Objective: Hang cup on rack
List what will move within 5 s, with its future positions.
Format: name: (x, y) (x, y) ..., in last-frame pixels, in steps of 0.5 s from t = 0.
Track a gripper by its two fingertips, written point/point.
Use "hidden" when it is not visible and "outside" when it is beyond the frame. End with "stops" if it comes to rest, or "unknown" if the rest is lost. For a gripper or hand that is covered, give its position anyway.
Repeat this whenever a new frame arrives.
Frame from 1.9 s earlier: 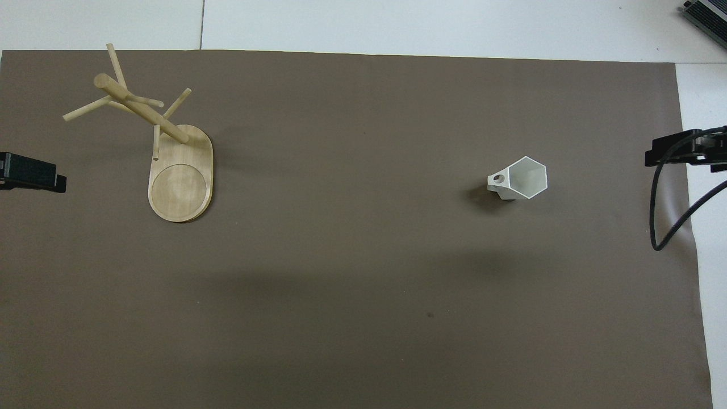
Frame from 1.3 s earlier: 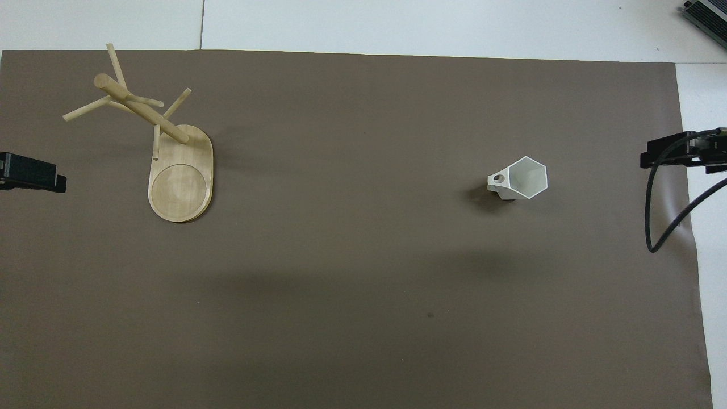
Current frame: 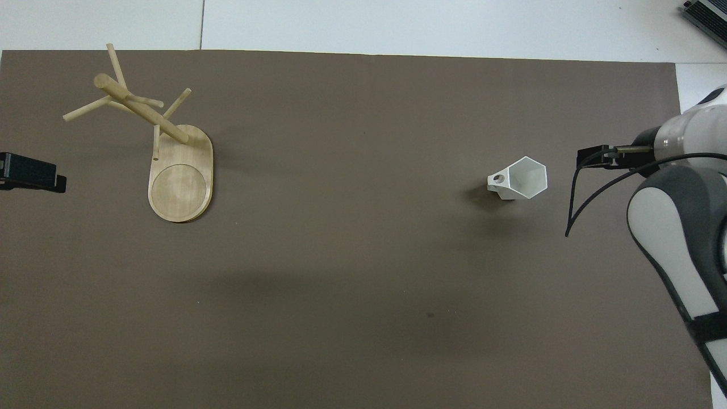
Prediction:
white hexagonal cup: (520, 180) (520, 180) (518, 177) (513, 172) (504, 169) (488, 162) (445, 161) (368, 176) (313, 191) (278, 200) (270, 199)
robot's left gripper: (57, 184)/outside (57, 184)/outside (57, 184)/outside (57, 184)/outside (59, 184)/outside (71, 182)/(6, 185) (139, 163)/(78, 169) (188, 163)/(130, 170) (200, 191)/(145, 172) (212, 216)/(174, 175) (214, 240)/(190, 193)
robot's right gripper: (577, 164)/(534, 164) (564, 171)/(525, 168) (540, 172)/(530, 170) (534, 172)/(530, 171) (528, 168)/(524, 168) (494, 157)/(490, 156) (441, 165)/(437, 164) (379, 177)/(375, 176) (332, 185)/(329, 185) (307, 193)/(303, 193) (293, 199)/(288, 199)

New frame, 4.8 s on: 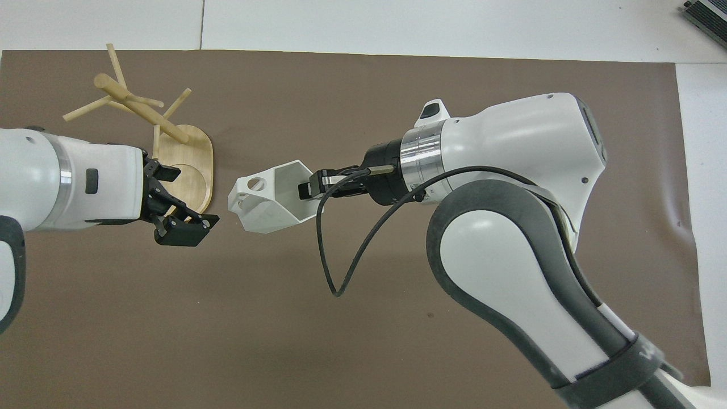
white hexagonal cup: (274, 197) (260, 204) (249, 208) (244, 209) (239, 210) (241, 209) (240, 209) (235, 213) (229, 217) (237, 210) (262, 191)
robot's left gripper: (214, 234)/(186, 188) (219, 252)/(199, 203) (231, 258)/(210, 207) (230, 253)/(206, 202) (232, 248)/(206, 196) (239, 245)/(212, 195) (239, 251)/(213, 200) (225, 263)/(198, 209) (191, 280)/(160, 227) (172, 266)/(123, 243) (165, 254)/(110, 271)
robot's right gripper: (297, 198)/(293, 198) (286, 203)/(281, 203) (281, 201)/(277, 202) (280, 201)/(276, 202) (270, 206)/(265, 207) (274, 204)/(269, 204) (271, 206)/(266, 206) (264, 211)/(259, 211) (267, 208)/(262, 209) (275, 198)/(271, 198) (295, 189)/(291, 188)

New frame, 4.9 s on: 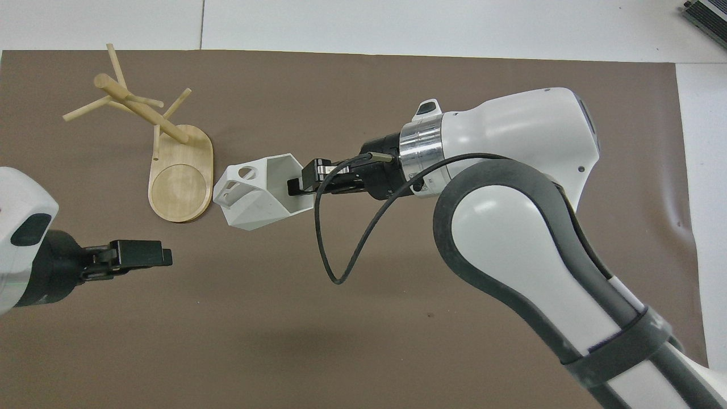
white hexagonal cup: (262, 191) (261, 191) (260, 194) (260, 194) (260, 194) (260, 194) (260, 193) (258, 187) (253, 178) (241, 171) (214, 152)
robot's left gripper: (165, 258)/(110, 268) (172, 224)/(134, 274) (190, 186)/(177, 249) (218, 172)/(215, 229) (224, 176)/(225, 231) (234, 178)/(237, 232) (241, 181)/(244, 232) (242, 186)/(246, 226) (238, 182)/(244, 221) (230, 172)/(238, 211) (190, 160)/(206, 192)
robot's right gripper: (294, 190)/(290, 189) (293, 189)/(289, 189) (292, 192)/(288, 191) (292, 192)/(288, 191) (292, 192)/(288, 191) (292, 192)/(288, 191) (293, 191)/(289, 191) (293, 187)/(289, 186) (290, 186)/(285, 185) (307, 185)/(273, 180) (373, 140)/(325, 153)

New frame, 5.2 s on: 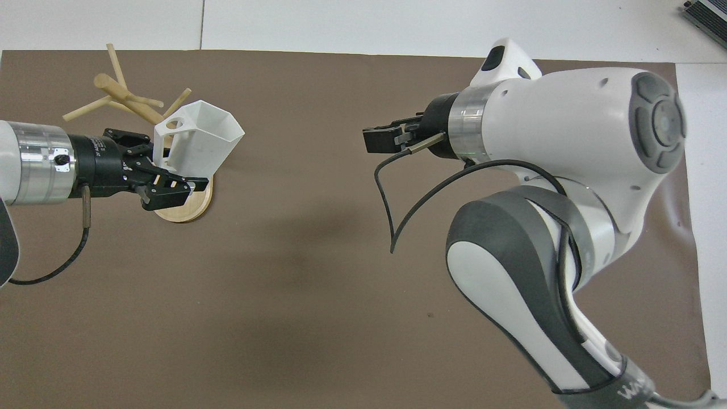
white hexagonal cup: (200, 141) (190, 128) (185, 116) (180, 108) (166, 103) (156, 102) (160, 107) stops
robot's left gripper: (182, 156)/(202, 182) (171, 145)/(198, 158) (176, 138)/(203, 144) (169, 131)/(197, 135) (162, 130)/(190, 132) (152, 127)/(179, 126) (154, 132)/(183, 130) (150, 145)/(186, 146) (131, 159)/(173, 173) (138, 160)/(167, 198) (152, 166)/(154, 218)
robot's right gripper: (413, 121)/(364, 136) (539, 131)/(491, 137) (613, 161)/(561, 167) (644, 164)/(589, 166) (650, 163)/(593, 165) (651, 163)/(594, 165) (653, 163)/(596, 165) (672, 165)/(615, 164) stops

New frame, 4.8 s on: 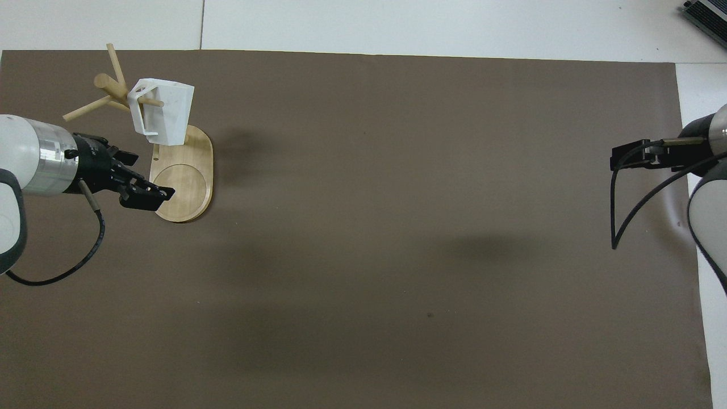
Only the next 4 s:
robot's left gripper: (152, 163)/(165, 211) (148, 174)/(136, 227) (123, 194)/(81, 237) (107, 188)/(53, 216) (76, 191)/(11, 195) (56, 178)/outside (59, 182)/outside (59, 196)/outside unknown
robot's right gripper: (672, 165)/(614, 164) (668, 165)/(611, 164) (661, 165)/(604, 164) (666, 165)/(609, 164) (671, 166)/(614, 163) (693, 167)/(635, 162) (697, 177)/(638, 172) (698, 181)/(638, 177) unknown

